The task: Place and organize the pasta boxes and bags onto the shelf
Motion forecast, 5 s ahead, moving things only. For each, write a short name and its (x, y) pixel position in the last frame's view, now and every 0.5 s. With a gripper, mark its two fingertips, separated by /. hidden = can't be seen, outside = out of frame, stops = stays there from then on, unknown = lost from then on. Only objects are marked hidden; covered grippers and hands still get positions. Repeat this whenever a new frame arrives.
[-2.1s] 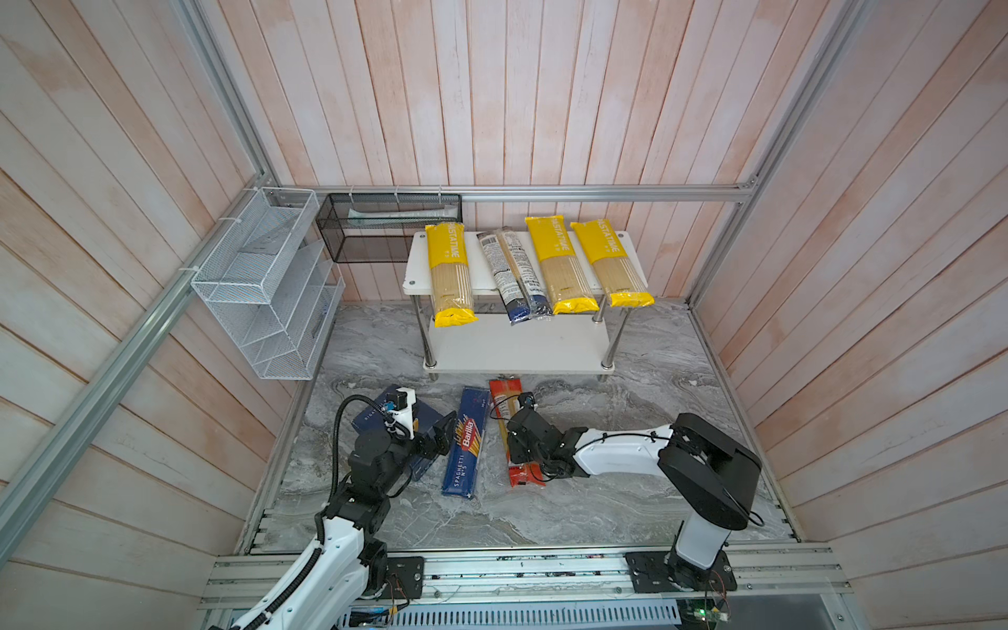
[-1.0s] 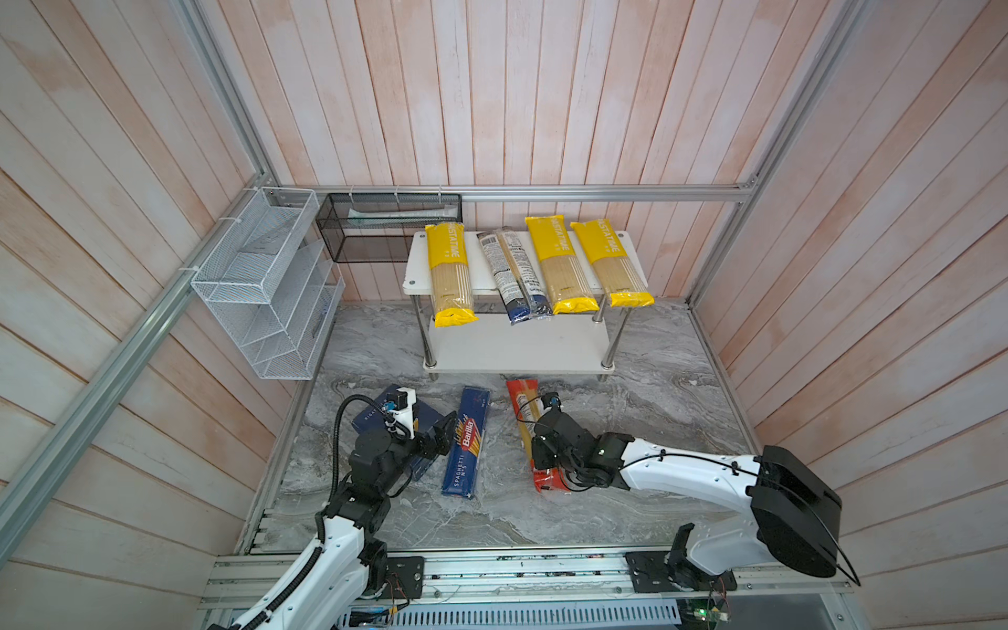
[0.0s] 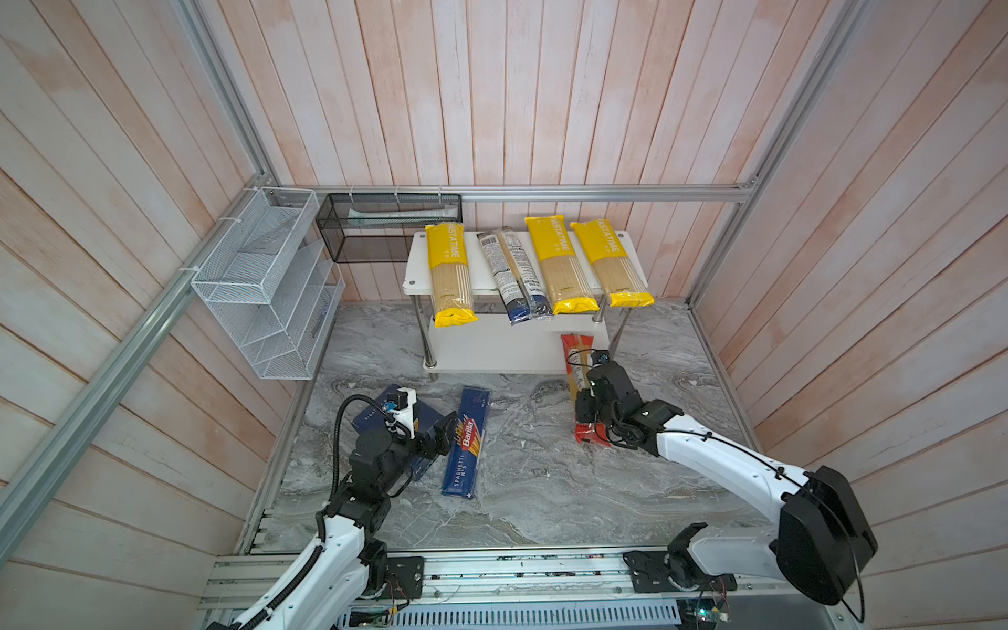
red spaghetti bag: (584, 386) (584, 372) (581, 353) (578, 348) (576, 345) stops
robot's left gripper: (420, 406)/(455, 414) (421, 406)/(456, 414) (423, 409)/(457, 416) (423, 409)/(457, 415) (423, 409)/(457, 415) (423, 412)/(457, 417) (425, 414)/(458, 419) (416, 397)/(452, 401) (401, 407)/(440, 410) stops
robot's right gripper: (579, 397)/(588, 396) (579, 380)/(588, 380) (575, 361)/(585, 362) (570, 350)/(583, 351) (576, 361)/(597, 361) (568, 393)/(587, 393) (552, 387)/(570, 387) (564, 381)/(584, 381) (533, 413)/(555, 409) (485, 437)/(511, 431) (458, 458)/(487, 448)

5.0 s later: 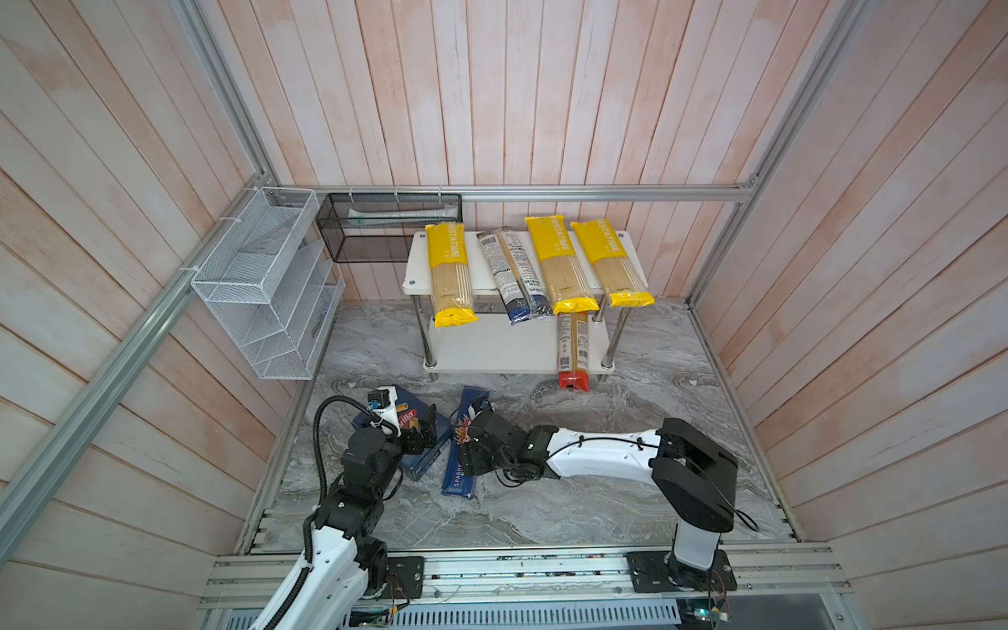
narrow blue spaghetti box: (466, 441) (466, 441) (468, 441) (476, 444) (478, 444) (479, 444) (479, 444) (486, 450) (499, 439) (519, 409) (540, 384)
robot's right gripper: (458, 457)/(487, 447) (451, 463)/(480, 453) (456, 466)/(485, 456) (475, 478)/(504, 465) (468, 475)/(497, 459) (468, 476)/(497, 462) (474, 472)/(495, 463) (484, 473)/(499, 466) (500, 464)/(514, 458) (515, 432)/(529, 429) (538, 407)/(551, 405)

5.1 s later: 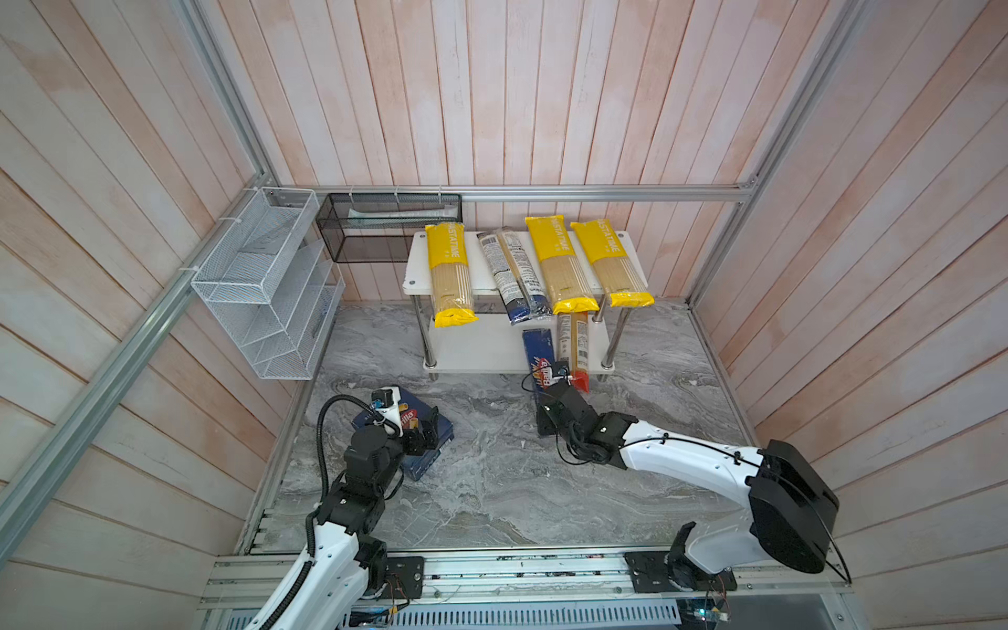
narrow blue spaghetti box: (543, 381) (543, 363) (541, 355) stops
wide blue pasta box: (403, 432) (403, 432) (403, 432) (403, 432) (403, 432) (403, 432) (403, 432) (403, 432) (404, 430) (407, 428) (426, 428)
robot's left gripper: (397, 409)/(436, 409) (397, 409)/(436, 410) (397, 409)/(436, 409) (398, 409)/(436, 410) (398, 409)/(436, 409) (369, 409)/(409, 395) (351, 425)/(388, 401) (359, 443)/(393, 418) (366, 441)/(399, 417) (378, 437)/(409, 415) (395, 432)/(427, 414)
robot's right gripper: (540, 403)/(553, 402) (538, 384)/(550, 383) (538, 372)/(550, 371) (534, 364)/(549, 364) (530, 353)/(552, 354) (521, 391)/(542, 386) (503, 450)/(519, 437) (482, 445)/(501, 431) (436, 433)/(455, 418) (430, 435)/(447, 420) (439, 468)/(455, 450)

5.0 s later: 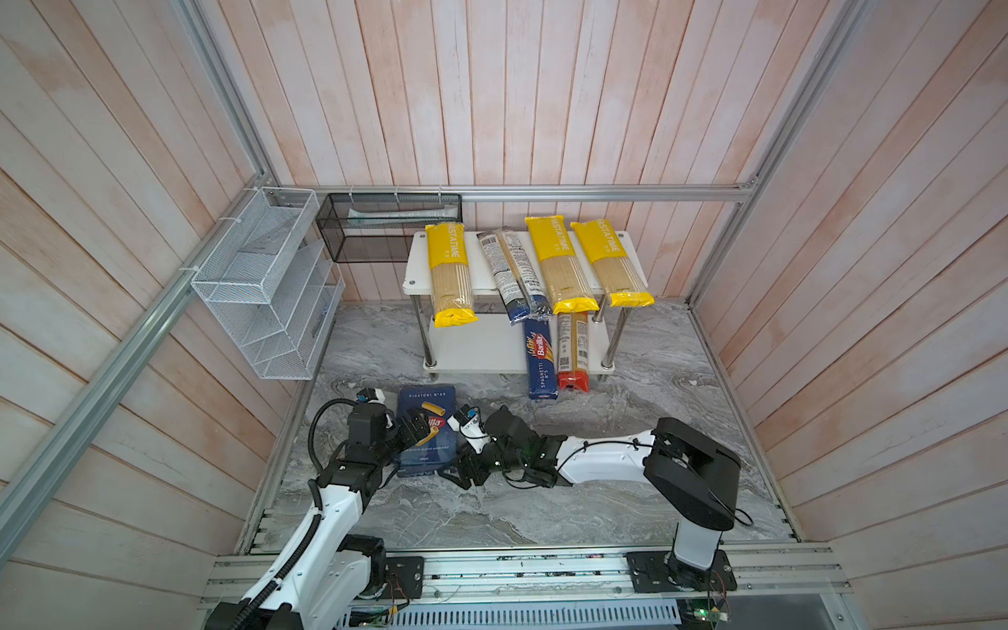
wide blue pasta box: (427, 428) (436, 444) (445, 454) (450, 459) (454, 458) (454, 458) (454, 458) (457, 455) (464, 445) (471, 432) (475, 417)
robot's left gripper: (396, 432)/(427, 414) (407, 417)/(440, 404) (447, 404)/(478, 400) (494, 404)/(526, 409) (411, 447)/(449, 433) (403, 477)/(440, 456) (411, 475)/(446, 455) (416, 472)/(452, 456) (426, 462)/(463, 451) (433, 438)/(471, 432) (438, 424)/(477, 420)
robot's right gripper: (438, 474)/(454, 455) (461, 495)/(478, 472) (525, 469)/(545, 458) (524, 470)/(546, 460) (494, 441)/(514, 430) (478, 449)/(496, 438) (475, 452)/(490, 442) (474, 451)/(489, 443) (478, 436)/(494, 429) (486, 429)/(503, 423) (490, 417)/(508, 411)

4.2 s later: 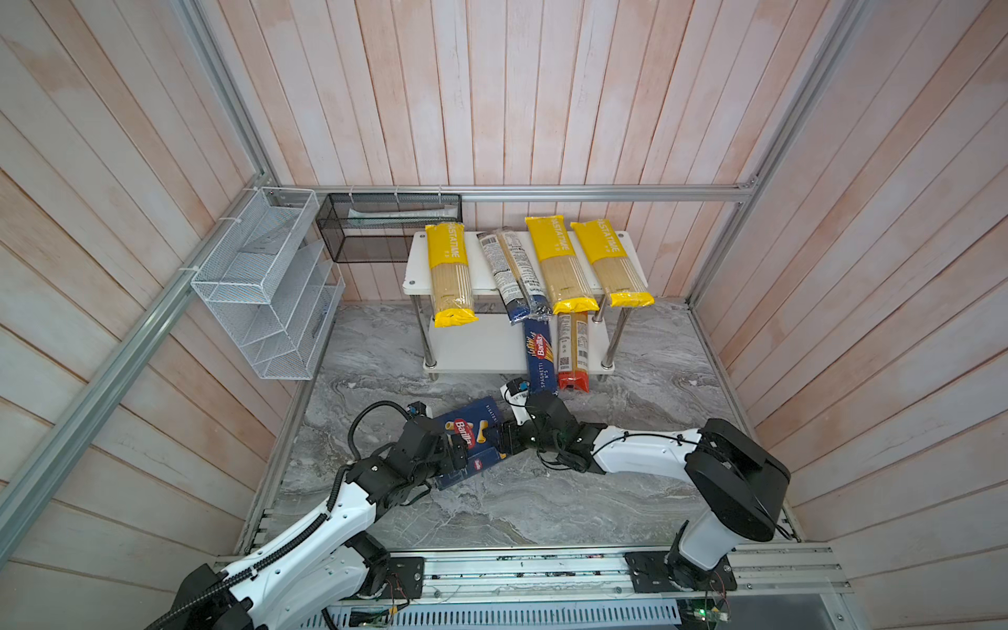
wide blue pasta box: (468, 441) (472, 426) (477, 411) (485, 395) (487, 381) (487, 366) (488, 356) stops
robot's left gripper: (430, 454)/(467, 445) (434, 433)/(472, 428) (438, 417)/(477, 414) (444, 400)/(483, 399) (444, 384)/(482, 381) (446, 368)/(483, 364) (448, 349)/(484, 347) (448, 347)/(483, 345) (444, 347)/(480, 345) (434, 347)/(472, 345) (420, 366)/(459, 360)
robot's right gripper: (481, 433)/(498, 427) (486, 427)/(504, 420) (490, 409)/(508, 404) (495, 397)/(513, 393) (495, 383)/(514, 379) (496, 372)/(514, 369) (496, 361)/(514, 360) (495, 355)/(514, 355) (499, 350)/(519, 350) (497, 360)/(516, 357) (478, 397)/(496, 388)

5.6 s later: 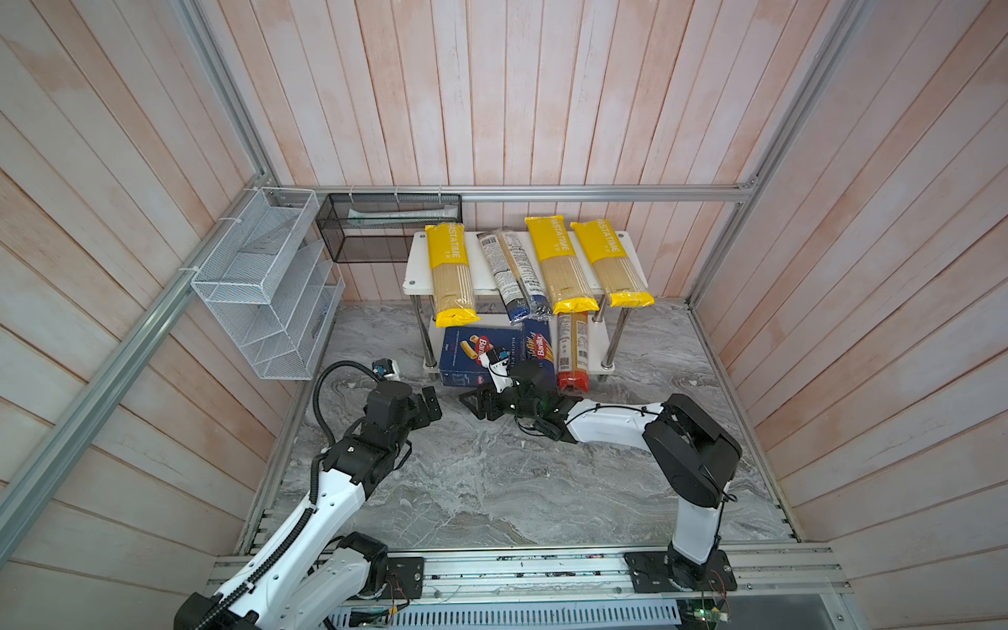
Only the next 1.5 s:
robot's left gripper: (392, 401)/(433, 390) (388, 408)/(428, 396) (386, 413)/(426, 400) (369, 409)/(410, 397)
robot's right gripper: (459, 398)/(476, 389) (455, 378)/(471, 370) (454, 368)/(471, 361) (522, 375)/(548, 368)

